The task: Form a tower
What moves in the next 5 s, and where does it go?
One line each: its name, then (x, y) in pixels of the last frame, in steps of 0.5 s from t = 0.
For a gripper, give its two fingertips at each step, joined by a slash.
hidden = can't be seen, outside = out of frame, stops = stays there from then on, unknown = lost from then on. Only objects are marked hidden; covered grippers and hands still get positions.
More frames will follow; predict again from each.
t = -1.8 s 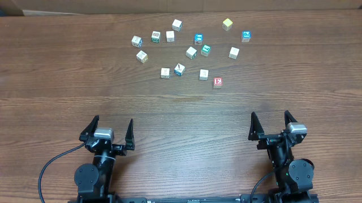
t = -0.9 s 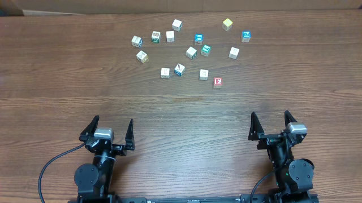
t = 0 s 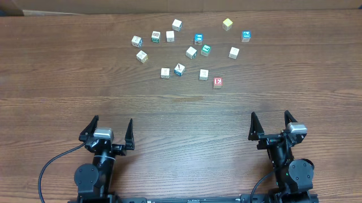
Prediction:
robot's left gripper: (99, 117)/(129, 120) (95, 95)/(130, 103) (99, 49)/(129, 47) (136, 65)/(136, 65) (164, 60)/(164, 60) (183, 62)/(183, 62) (178, 62)/(199, 57) (179, 76)/(193, 72) (176, 71)/(187, 68) (178, 69)/(186, 67) (175, 77)/(185, 75)

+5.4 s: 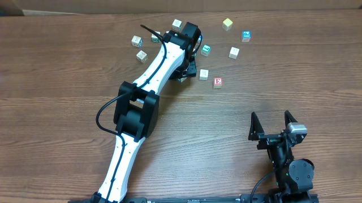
white block with blue side: (182, 77) (184, 76) (182, 77) (174, 87) (166, 98) hidden hidden hidden hidden hidden hidden
robot's left gripper: (177, 77)/(190, 75) (180, 75)/(188, 74) (180, 76)/(186, 75) (170, 78)/(176, 78) (167, 92)/(173, 93) (165, 103)/(171, 103) (166, 108)/(173, 107) stops

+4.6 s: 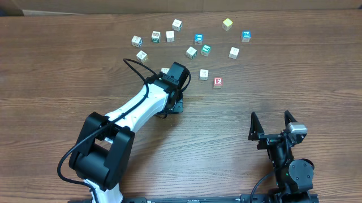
white wooden block: (204, 74) (204, 74) (204, 74) (204, 74) (204, 74) hidden hidden hidden hidden (150, 95) hidden
robot's left gripper: (166, 108)/(173, 108) (166, 110)/(173, 110) (161, 110)/(180, 109) (181, 53)/(203, 53) (196, 63)/(214, 65) (198, 71)/(212, 73) (201, 70)/(210, 71) (200, 73)/(205, 74) (167, 69)/(173, 69) (146, 96)/(152, 95) (146, 103)/(151, 102)

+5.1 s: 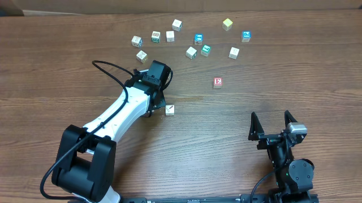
robot's left gripper: (146, 103)/(151, 102) (147, 103)/(152, 102) (143, 104)/(149, 104) (141, 109)/(150, 109) (140, 112)/(151, 111) (142, 113)/(153, 113) stops

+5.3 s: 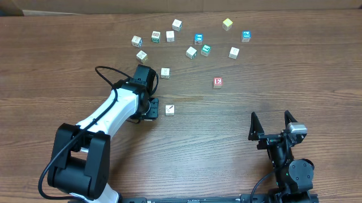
robot's left gripper: (143, 114)/(153, 114) (144, 116)/(152, 116) (145, 114)/(150, 114) (160, 98)/(166, 98) (165, 99)/(170, 99) (167, 105)/(171, 105) stops

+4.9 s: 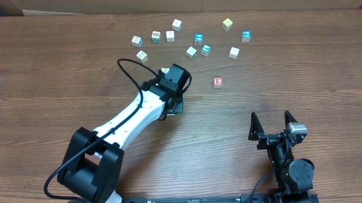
robot's left gripper: (167, 105)/(172, 105) (167, 105)/(172, 105) (165, 107)/(172, 107) (164, 107)/(174, 107) (165, 107)/(173, 107) (165, 107)/(174, 107) (162, 108)/(179, 108) (166, 111)/(179, 110) (167, 110)/(178, 110) (167, 110)/(178, 109) (170, 109)/(175, 109)

